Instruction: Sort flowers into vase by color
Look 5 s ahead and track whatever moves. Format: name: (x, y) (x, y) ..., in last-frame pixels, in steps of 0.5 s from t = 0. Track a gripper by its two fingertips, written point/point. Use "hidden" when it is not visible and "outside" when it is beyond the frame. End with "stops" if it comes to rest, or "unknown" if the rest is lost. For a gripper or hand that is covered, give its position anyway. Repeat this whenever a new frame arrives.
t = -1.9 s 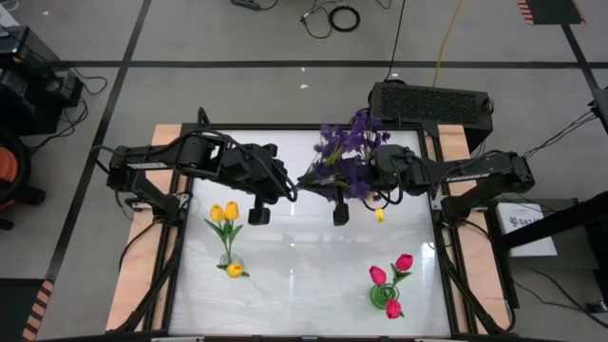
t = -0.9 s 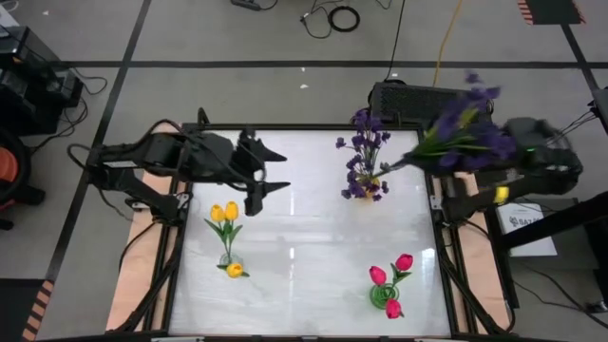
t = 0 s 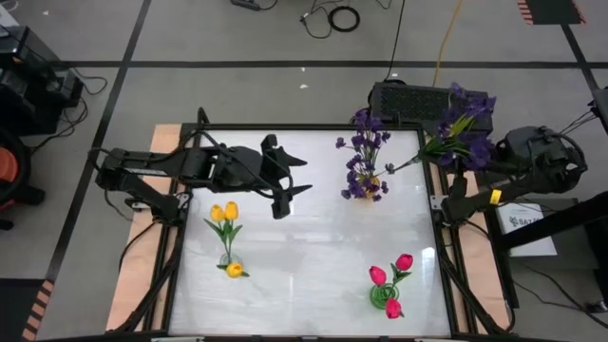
purple flower bunch with green leaves: (452, 138) (444, 148) (436, 158) (429, 162) (423, 164) (418, 166) (413, 168) (408, 169) stops
robot's left gripper: (306, 162)/(311, 184) (318, 159)/(325, 180) (323, 162)/(329, 183) (331, 186)/(334, 207) (331, 188)/(334, 209) (332, 188)/(335, 209) (332, 188)/(335, 209) (332, 191)/(334, 212) (330, 193)/(333, 214) (329, 201)/(331, 222) (326, 200)/(328, 222)
robot's right gripper: (418, 153)/(418, 153) (421, 161)/(421, 161) (406, 166)/(406, 166) (398, 170)/(398, 170) (395, 171)/(395, 171) (393, 174)/(393, 174) (388, 177)/(388, 177) (386, 177)/(387, 175) (384, 184)/(389, 174) (399, 189)/(405, 173) (430, 196)/(430, 179)

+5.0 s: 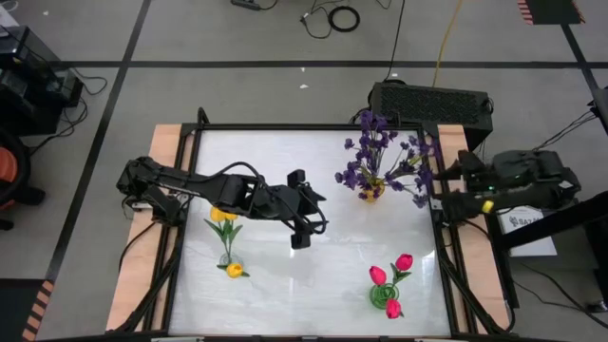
pair of yellow tulips: (224, 227) (224, 227) (224, 227) (224, 227) (224, 227) (224, 227) (224, 227) (224, 227) (224, 227) (215, 227) (206, 227)
robot's left gripper: (326, 200)/(328, 222) (312, 167)/(316, 188) (308, 160)/(310, 173) (296, 168)/(298, 178) (273, 170)/(275, 178) (273, 175)/(275, 184) (274, 177)/(275, 185) (274, 177)/(275, 185) (273, 177)/(275, 186) (261, 174)/(262, 182) (238, 170)/(239, 178)
robot's right gripper: (430, 196)/(430, 179) (440, 182)/(438, 172) (431, 183)/(431, 183) (414, 191)/(414, 191) (409, 194)/(409, 193) (417, 207)/(417, 207) (402, 211)/(402, 211) (388, 203)/(388, 203) (382, 202)/(382, 202) stops

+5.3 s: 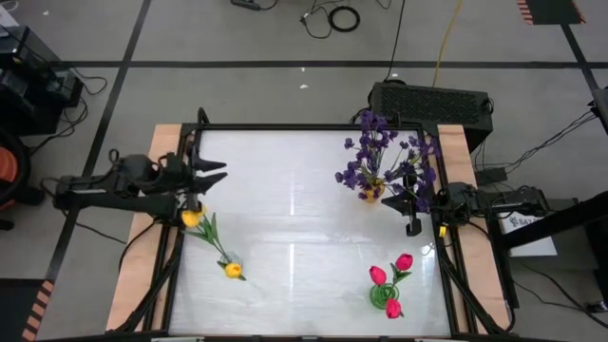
robot's left gripper: (228, 166)/(229, 174) (218, 147)/(220, 150) (228, 160)/(228, 160) (234, 180)/(235, 180) (238, 188)/(238, 188) stops
robot's right gripper: (381, 201)/(381, 201) (381, 201)/(381, 201) (381, 201)/(381, 201) (381, 201)/(381, 201) (383, 208)/(383, 208) (392, 214)/(392, 214) (398, 237)/(398, 237) (411, 237)/(411, 237) (423, 223)/(423, 223) (419, 209)/(419, 209) (388, 217)/(388, 217)

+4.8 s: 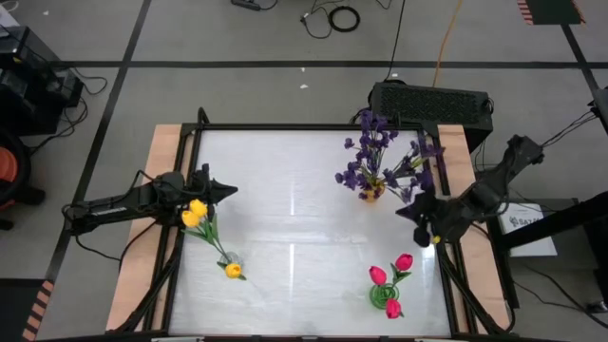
robot's right gripper: (398, 212)/(398, 212) (383, 224)/(383, 224) (380, 228)/(380, 228) (376, 223)/(376, 223) (375, 215)/(375, 215) (383, 213)/(383, 213) stops

